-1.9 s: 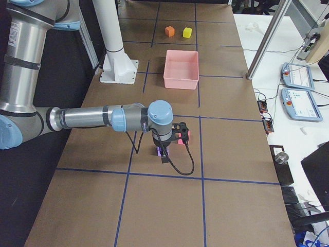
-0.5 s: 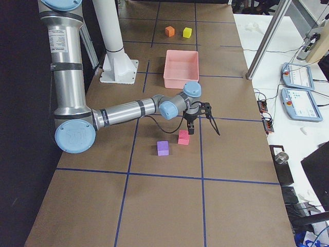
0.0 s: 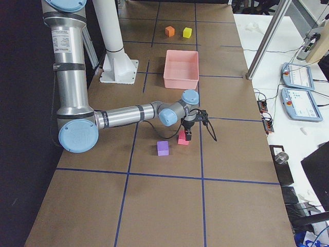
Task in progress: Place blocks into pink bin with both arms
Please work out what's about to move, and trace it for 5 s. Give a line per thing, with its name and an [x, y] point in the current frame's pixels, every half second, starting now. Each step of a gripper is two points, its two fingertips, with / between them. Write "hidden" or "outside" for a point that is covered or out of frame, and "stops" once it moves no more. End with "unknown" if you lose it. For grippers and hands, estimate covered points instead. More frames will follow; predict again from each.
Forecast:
red block: [184, 137] [187, 124] [191, 112] [193, 100] [189, 90] [185, 80] [181, 73] [181, 73] hidden hidden hidden
robot's left gripper: outside outside outside outside outside outside outside/[182, 3] [188, 11]/[185, 15] [190, 22]/[187, 26] [189, 28]/[186, 32] [188, 29]/[185, 34]
robot's right gripper: [185, 127]/[187, 140] [182, 131]/[184, 142] [184, 125]/[186, 133] [192, 92]/[193, 99] [185, 64]/[184, 71] [181, 57]/[179, 65] [187, 60]/[187, 69] [194, 74]/[196, 85] [195, 93]/[200, 104] [193, 97]/[198, 109] [192, 98]/[197, 110]

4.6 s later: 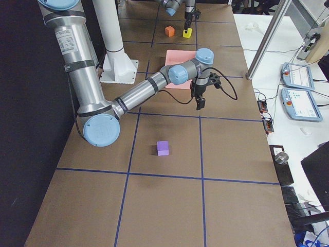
purple block: [163, 148] [163, 148] [163, 148] [163, 148] [163, 148] [163, 148] [163, 148] [163, 148] [163, 148] [166, 141] [172, 125]
yellow block: [187, 32] [189, 32] [191, 32] [194, 32] [191, 39] [187, 47] [181, 59] stops
robot's left gripper: [189, 28]/[186, 33] [188, 30]/[185, 34] [188, 32]/[187, 35] [194, 31]/[193, 34] [191, 39]/[191, 42] [184, 47]/[184, 52] [182, 48]/[183, 54] [182, 48]/[183, 54] [182, 48]/[183, 54] [182, 48]/[182, 54] [181, 44]/[180, 50]
robot's right gripper: [193, 97]/[198, 109] [192, 99]/[197, 111] [192, 102]/[197, 114] [186, 117]/[193, 130] [169, 133]/[175, 147] [163, 135]/[167, 150] [161, 138]/[164, 152] [160, 139]/[163, 153] [162, 142]/[164, 155] [162, 142]/[164, 151] [170, 121]/[172, 129]

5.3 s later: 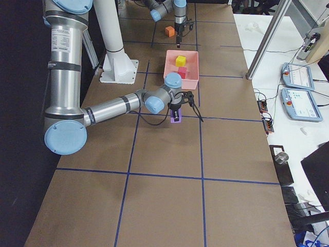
purple block: [176, 116] [177, 87] [178, 67] [177, 72] [175, 76] stops
robot's left gripper: [181, 38]/[179, 43] [183, 24]/[179, 30] [179, 15]/[175, 21] [176, 15]/[173, 20] [176, 18]/[170, 22] [175, 21]/[168, 25] [173, 26]/[166, 29] [173, 29]/[166, 32] [170, 31]/[165, 33] [171, 32]/[168, 33] [180, 34]/[178, 36]
robot's right gripper: [179, 101]/[180, 109] [181, 71]/[180, 78] [176, 61]/[175, 67] [175, 58]/[173, 67] [173, 58]/[173, 67] [173, 59]/[173, 68] [174, 60]/[173, 69] [173, 61]/[173, 70] [173, 61]/[173, 70] [178, 61]/[178, 71] [184, 69]/[186, 79]

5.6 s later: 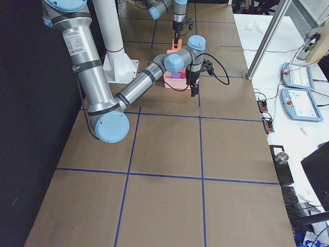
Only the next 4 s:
orange block: [177, 45] hidden hidden [174, 66] stops
robot's left gripper: [178, 44]/[177, 47] [175, 51]/[175, 56] [175, 47]/[174, 53] [183, 33]/[180, 39] [193, 10]/[189, 15] outside outside stops
robot's right gripper: [188, 84]/[193, 95] [187, 90]/[193, 102] [185, 96]/[191, 108] [177, 119]/[185, 132] [168, 146]/[175, 163] [161, 161]/[166, 179] stops

